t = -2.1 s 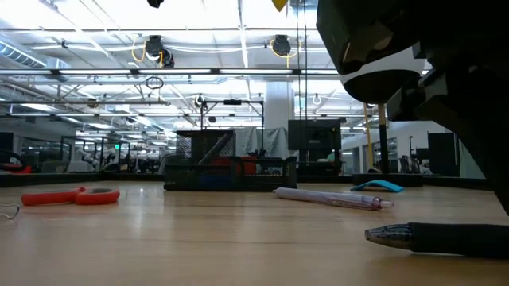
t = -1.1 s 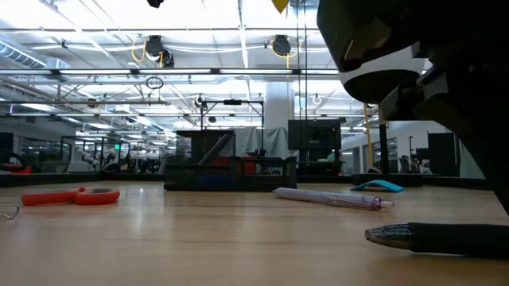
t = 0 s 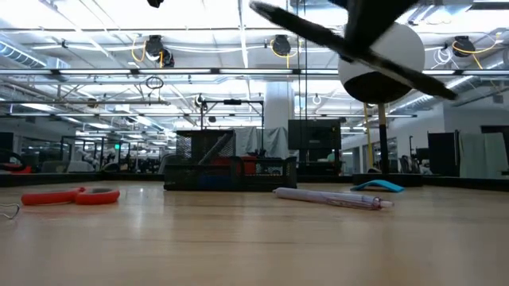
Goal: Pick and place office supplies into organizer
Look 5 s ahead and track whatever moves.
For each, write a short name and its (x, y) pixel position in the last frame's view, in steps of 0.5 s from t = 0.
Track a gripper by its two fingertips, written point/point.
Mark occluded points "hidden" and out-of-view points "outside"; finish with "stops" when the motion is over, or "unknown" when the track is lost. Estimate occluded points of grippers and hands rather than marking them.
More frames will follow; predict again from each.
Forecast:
black pen: (352, 50) (281, 18) (272, 7) (267, 6) (265, 8) (260, 7) (253, 7) (248, 6) (247, 6) (241, 5) (231, 3)
robot's right gripper: (350, 44)/(349, 46) (268, 12)/(269, 13) outside outside outside outside outside outside outside outside outside

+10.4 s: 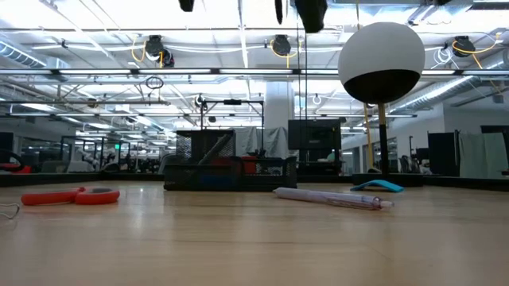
black pen: (278, 4) (268, 14) (263, 36) (264, 57) (246, 81) (226, 105) (228, 121) (230, 143) stops
robot's left gripper: outside (196, 6)/outside (197, 4)/outside (197, 5)/outside (210, 6)/outside stops
robot's right gripper: outside outside (260, 26)/(260, 27) (261, 32)/(261, 33) (237, 59)/(237, 60) (219, 94)/(219, 95) (219, 95)/(220, 96) (218, 91)/(220, 94) (230, 59)/(230, 62) (254, 17)/(252, 21) outside/(253, 2)

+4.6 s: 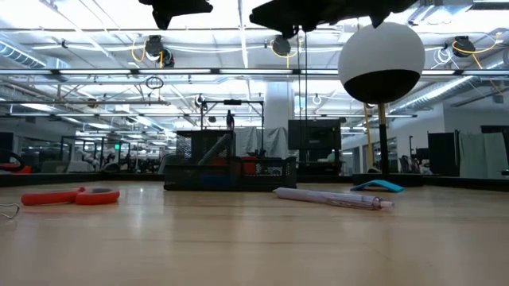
robot's left gripper: (210, 6)/outside (210, 3)/outside (207, 8)/outside (204, 7)/outside (204, 6)/outside (207, 10)/(203, 4) (203, 4)/outside (194, 4)/outside stops
robot's right gripper: (255, 10)/(252, 14) outside/(253, 4) (256, 4)/(254, 8) (257, 5)/(255, 9) (266, 13)/(264, 19) (278, 34)/(278, 38) (284, 46)/(284, 51) (290, 60)/(290, 63) (291, 57)/(291, 60) (301, 67)/(303, 71) (327, 118)/(330, 123)

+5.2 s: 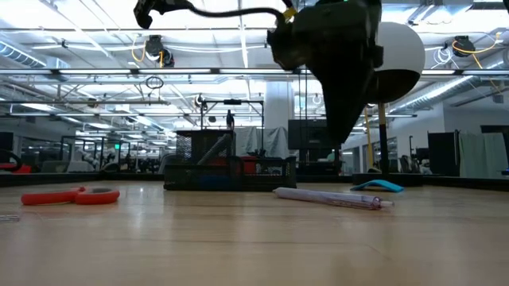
light purple pen: (332, 199) (332, 199) (332, 199) (333, 198) (334, 195) (327, 166) (289, 67) (278, 29) (274, 6) stops
robot's left gripper: (194, 5)/outside (194, 5)/outside (194, 5)/outside (194, 5)/outside (194, 5)/outside (194, 5)/outside (194, 5)/outside (194, 5)/outside (194, 6)/outside (211, 6)/outside outside
robot's right gripper: (343, 135)/(346, 137) (321, 137)/(326, 140) (324, 170)/(330, 170) (325, 195)/(332, 194) (334, 197)/(334, 197) (323, 153)/(323, 153) (282, 52)/(283, 53) outside outside outside outside

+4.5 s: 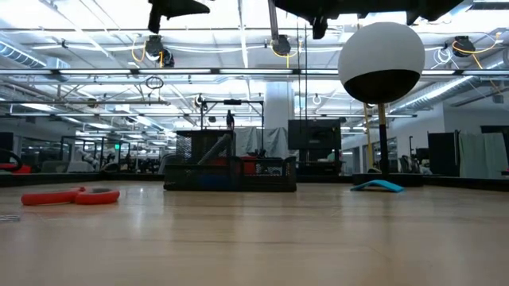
light purple pen: (273, 10) (273, 9) (273, 6) (274, 5) (266, 5) (263, 5) (261, 5) (260, 5) hidden hidden hidden
robot's left gripper: (211, 6)/outside outside outside outside outside outside outside outside outside outside outside

